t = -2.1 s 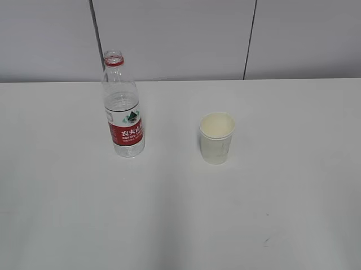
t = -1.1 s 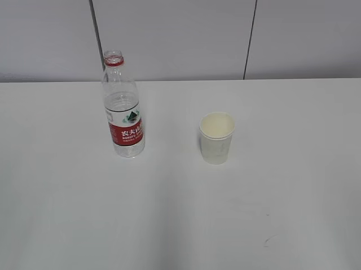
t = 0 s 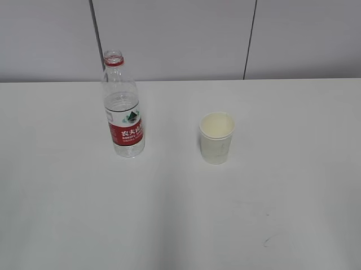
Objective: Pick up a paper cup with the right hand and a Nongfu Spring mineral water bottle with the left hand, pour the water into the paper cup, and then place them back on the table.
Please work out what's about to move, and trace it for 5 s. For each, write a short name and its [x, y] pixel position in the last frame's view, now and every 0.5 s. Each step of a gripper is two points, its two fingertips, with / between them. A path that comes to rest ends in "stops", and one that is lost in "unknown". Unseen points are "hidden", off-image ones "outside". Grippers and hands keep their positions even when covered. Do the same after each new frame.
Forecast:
robot's right gripper: outside outside outside outside outside outside outside outside outside outside [353, 92]/outside

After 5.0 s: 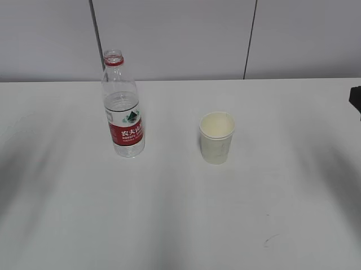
white paper cup: [217, 138] [217, 138] [217, 138] [217, 138] [217, 138] [217, 138] [217, 138] [215, 138] [212, 136] [210, 132] [210, 130]
robot's left gripper: outside [6, 100]/[31, 104] [24, 112]/[48, 117] [37, 117]/[59, 123] [37, 116]/[60, 122] [37, 116]/[60, 122] [37, 115]/[60, 121] [37, 115]/[60, 121] [39, 116]/[62, 122] [42, 116]/[65, 122] [49, 121]/[71, 129]
robot's right gripper: [354, 92]/outside [337, 110]/outside [302, 122]/[334, 114] [275, 136]/[302, 124] [262, 148]/[286, 138] [248, 147]/[270, 136] [231, 153]/[249, 139] [222, 151]/[237, 135] [201, 152]/[217, 136] [199, 146]/[215, 130] [200, 146]/[214, 133]

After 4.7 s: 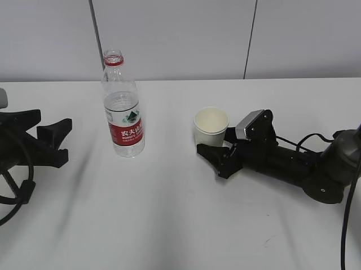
white paper cup: [210, 132] [210, 128] [210, 126] [209, 125] [209, 124] [210, 124] [210, 124] [210, 123] [210, 123] [210, 121] [209, 119]
robot's left gripper: [44, 116]/[66, 123] [49, 116]/[71, 123] [57, 125]/[78, 132] [68, 136]/[87, 144] [69, 138]/[88, 146] [69, 138]/[89, 146] [72, 139]/[100, 150] [92, 121]/[119, 134] [109, 118]/[133, 131] [117, 120]/[139, 133] [120, 117]/[141, 129]
robot's right gripper: [200, 147]/[215, 133] [200, 146]/[214, 133] [199, 140]/[212, 127] [198, 139]/[211, 126] [200, 137]/[213, 124] [201, 138]/[213, 126] [201, 138]/[213, 126] [201, 138]/[213, 126] [201, 137]/[213, 126] [201, 136]/[212, 124] [198, 132]/[209, 120]

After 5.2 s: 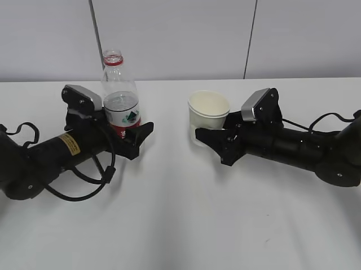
clear water bottle with red label: [123, 108] [123, 108] [122, 107] [125, 105] [123, 102] [121, 99] [121, 97] [121, 97] [123, 98] [125, 99] [126, 100]
white paper cup: [208, 118] [208, 118] [206, 121] [202, 127] [200, 130] [198, 133] [183, 140] [183, 140] [182, 142] [180, 145] [181, 149]
robot's left gripper: [129, 114]/[148, 125] [126, 110]/[145, 119] [128, 112]/[142, 118] [131, 112]/[144, 120] [126, 103]/[139, 113] [125, 92]/[137, 106] [123, 85]/[134, 101] [123, 84]/[132, 101] stops
robot's right gripper: [198, 132]/[209, 120] [198, 132]/[209, 120] [197, 135]/[208, 122] [193, 143]/[202, 128] [192, 146]/[200, 132] [191, 148]/[199, 134] [178, 157]/[185, 141] [178, 156]/[185, 140] [177, 158]/[184, 142] [176, 161]/[182, 145] [178, 165]/[184, 149]

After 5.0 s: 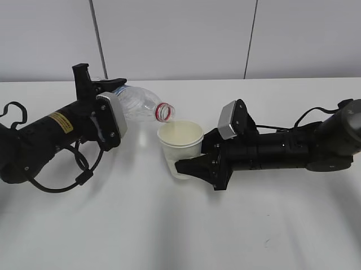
white paper cup: [181, 149] [178, 156] [178, 156] [178, 156] [178, 157] [178, 157] [178, 158] stops
robot's left gripper: [125, 84]/[130, 101] [126, 84]/[130, 101] [127, 84]/[130, 101] [125, 83]/[127, 100] [123, 83]/[126, 99] [123, 83]/[125, 99] [121, 82]/[124, 98] [121, 81]/[123, 97] stops
robot's right gripper: [178, 165]/[184, 149] [176, 172]/[181, 155] [176, 172]/[182, 155] [176, 172]/[182, 155] [176, 173]/[182, 156] [176, 173]/[182, 156] [177, 174]/[181, 157] stops

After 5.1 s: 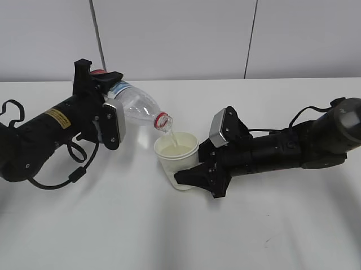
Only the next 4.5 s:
clear water bottle with red label: [125, 99] [125, 99] [122, 96] [110, 94] [106, 97] [107, 101] [109, 104] [110, 107] stops
white paper cup: [178, 160] [178, 158] [177, 151] [178, 147] [183, 138] [198, 123] [213, 107] [223, 99] [222, 109] [221, 118]
robot's left gripper: [121, 79]/[123, 95] [121, 78]/[123, 94] [124, 81]/[130, 97] [107, 87]/[122, 97] [117, 105]/[131, 113] [128, 111]/[142, 118] [123, 119]/[136, 125] [115, 118]/[129, 124] [115, 118]/[129, 123] [111, 124]/[133, 133]
robot's right gripper: [177, 176]/[182, 159] [177, 174]/[182, 157] [176, 166]/[181, 149] [175, 162]/[182, 146] [176, 155]/[183, 139] [178, 141]/[187, 126] [197, 107]/[211, 98] [213, 114]/[228, 108] [213, 125]/[228, 119] [207, 131]/[230, 121]

